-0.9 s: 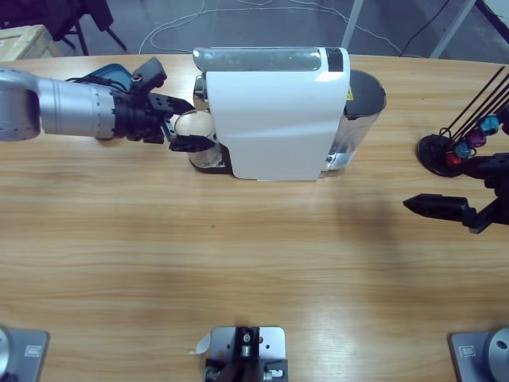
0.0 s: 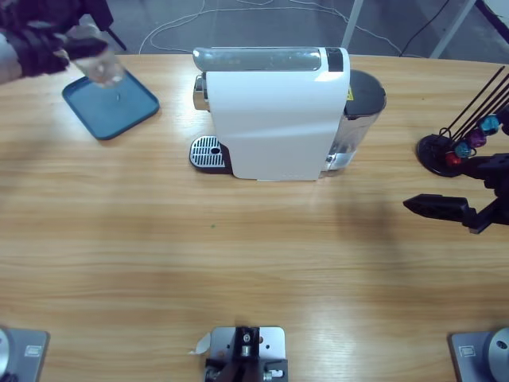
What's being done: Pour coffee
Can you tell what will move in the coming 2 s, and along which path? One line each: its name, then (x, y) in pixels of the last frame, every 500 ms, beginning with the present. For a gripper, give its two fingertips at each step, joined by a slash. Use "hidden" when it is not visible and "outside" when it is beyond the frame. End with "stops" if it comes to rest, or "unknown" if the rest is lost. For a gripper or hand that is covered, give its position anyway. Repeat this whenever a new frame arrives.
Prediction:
clear glass cup: (96, 56) (97, 73) (97, 91) stops
left gripper: (109, 45)/(87, 21) (106, 57)/(82, 41) (103, 69)/(76, 60) (38, 108)/(6, 97) outside
right gripper: (403, 203)/(454, 166) (402, 203)/(453, 166) (401, 203)/(452, 166) (408, 203)/(457, 167) (428, 197)/(479, 165)

